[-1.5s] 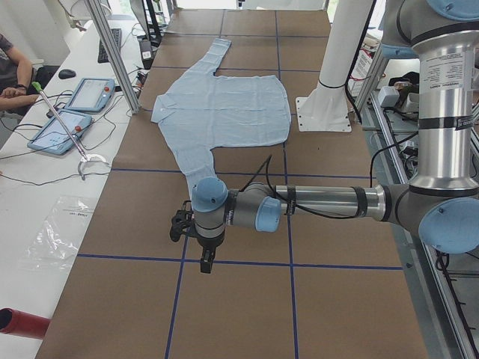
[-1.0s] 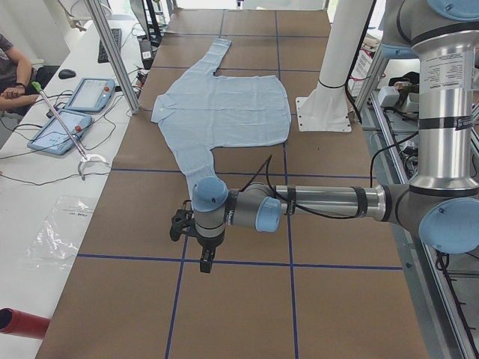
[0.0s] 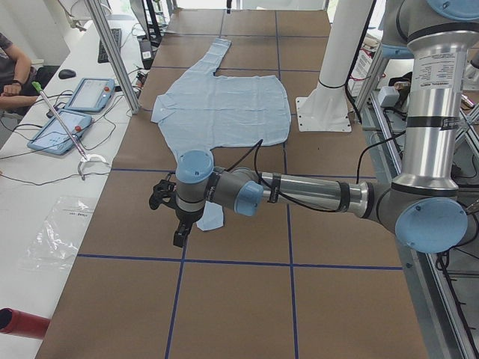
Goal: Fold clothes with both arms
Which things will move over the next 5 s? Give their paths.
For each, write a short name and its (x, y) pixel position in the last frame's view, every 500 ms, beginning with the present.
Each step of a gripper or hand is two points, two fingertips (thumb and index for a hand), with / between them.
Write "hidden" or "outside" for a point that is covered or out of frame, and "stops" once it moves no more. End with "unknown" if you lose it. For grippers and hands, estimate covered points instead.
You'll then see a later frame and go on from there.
human hand on the left: (15, 87)/(19, 92) (16, 87)/(20, 91) (17, 87)/(21, 91) (18, 87)/(23, 91) (18, 88)/(23, 91) (19, 88)/(23, 92) (19, 88)/(24, 91) (19, 88)/(24, 92) (20, 88)/(25, 92) (25, 92)/(29, 95) (28, 93)/(32, 96)
human hand on the right: (10, 87)/(5, 93) (11, 87)/(6, 93) (12, 87)/(7, 93) (14, 87)/(8, 94) (14, 88)/(9, 94) (15, 88)/(10, 94) (15, 88)/(10, 94) (16, 88)/(11, 95) (16, 88)/(12, 95) (21, 92)/(18, 98) (25, 92)/(22, 99)
robot's right gripper: (229, 14)/(231, 9) (227, 26)/(227, 21) (228, 37)/(228, 31) (228, 40)/(227, 34) (227, 41)/(227, 36) (227, 42)/(227, 38) (228, 43)/(228, 40) (228, 43)/(228, 41) (227, 42)/(227, 41) (225, 40)/(225, 40) (217, 37)/(217, 37)

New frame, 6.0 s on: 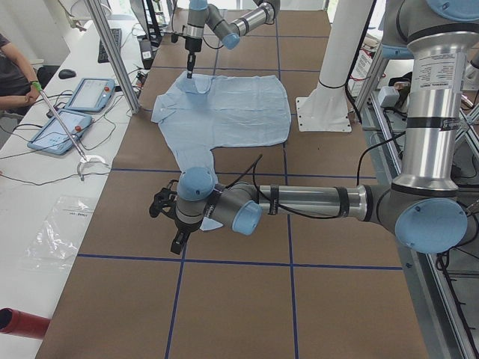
robot's left gripper: (179, 248)/(191, 225) (179, 249)/(192, 226) (179, 250)/(192, 226) (178, 250)/(191, 226) (180, 238)/(186, 214) (194, 230)/(195, 207) (210, 220)/(208, 200) (217, 223)/(215, 208) (220, 229)/(217, 216) (220, 229)/(219, 218) (220, 225)/(219, 222)
robot's right gripper: (190, 78)/(190, 78) (192, 99)/(192, 98) (195, 116)/(195, 115) (191, 120)/(191, 114) (192, 107)/(194, 99) (199, 74)/(199, 64) (202, 51)/(201, 42) (204, 44)/(202, 36) stops

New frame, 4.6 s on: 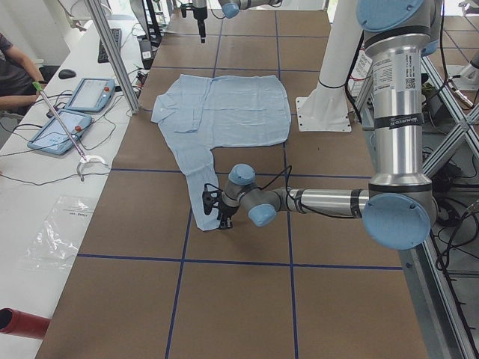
light blue long-sleeved shirt: (217, 122) (217, 122) (217, 121) (219, 117) (220, 114) stops
robot's left gripper: (221, 229)/(219, 219) (220, 223)/(220, 222) (218, 197)/(218, 196) (202, 142)/(202, 142) (193, 103)/(193, 103) (181, 70)/(181, 70) (191, 78)/(190, 77) (209, 85)/(208, 85) (217, 89)/(210, 79) (209, 91)/(201, 77) (197, 103)/(191, 88)
robot's right gripper: (204, 43)/(202, 35) (204, 43)/(202, 35) (205, 42)/(203, 34) (211, 40)/(210, 32) (219, 38)/(217, 30) stops

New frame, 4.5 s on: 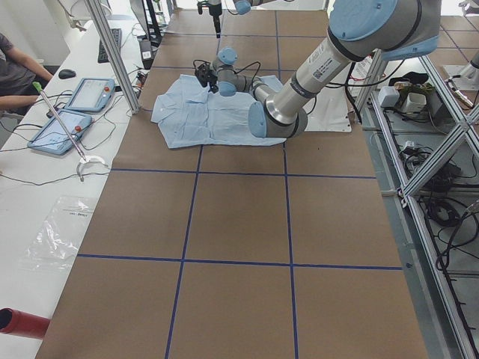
robot's left gripper: (209, 91)/(201, 77) (197, 103)/(191, 88) (203, 102)/(199, 87) (205, 103)/(202, 88) (205, 103)/(201, 88) (205, 99)/(201, 83) (204, 85)/(202, 69) (205, 75)/(203, 58) (207, 79)/(206, 63) (210, 93)/(210, 77) (215, 99)/(217, 83)
robot's right gripper: (219, 38)/(218, 31) (219, 38)/(217, 31) (219, 38)/(217, 31) (219, 39)/(217, 31) (219, 39)/(217, 32) (219, 39)/(217, 32) (219, 39)/(218, 32) (219, 39)/(218, 31) (221, 37)/(219, 30) (225, 42)/(223, 36) (220, 57)/(218, 50)

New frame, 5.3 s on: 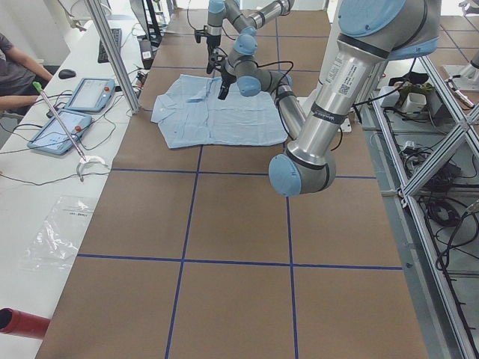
robot's left gripper: (219, 98)/(223, 82) (216, 103)/(223, 88) (213, 103)/(220, 87) (213, 103)/(220, 87) (213, 103)/(220, 88) (213, 105)/(220, 90) (213, 106)/(219, 91) (212, 107)/(219, 92) (217, 111)/(223, 96) (226, 124)/(230, 107) (228, 130)/(232, 114)
robot's right gripper: (214, 68)/(211, 60) (202, 80)/(200, 71) (200, 93)/(197, 83) (203, 101)/(199, 91) (204, 103)/(200, 91) (201, 100)/(198, 88) (197, 94)/(193, 82) (196, 80)/(192, 70) (219, 65)/(216, 57) (244, 62)/(243, 55) (260, 73)/(260, 66)

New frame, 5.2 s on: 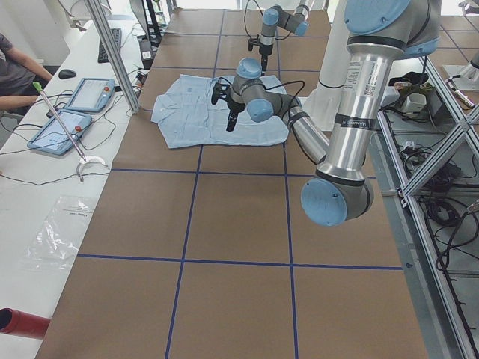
robot's left gripper: (228, 130)/(232, 114) (228, 130)/(232, 113) (228, 130)/(232, 114) (228, 130)/(231, 114) (228, 130)/(231, 114) (228, 130)/(232, 114) (228, 131)/(232, 115) (228, 131)/(232, 114) (257, 135)/(256, 119) (271, 142)/(268, 128) (274, 144)/(271, 133)
robot's right gripper: (263, 76)/(263, 68) (267, 78)/(267, 69) (269, 79)/(269, 72) (270, 79)/(270, 74) (272, 79)/(272, 74) (271, 80)/(272, 75) (272, 79)/(272, 77) (271, 77)/(271, 77) (271, 75)/(271, 75) stops

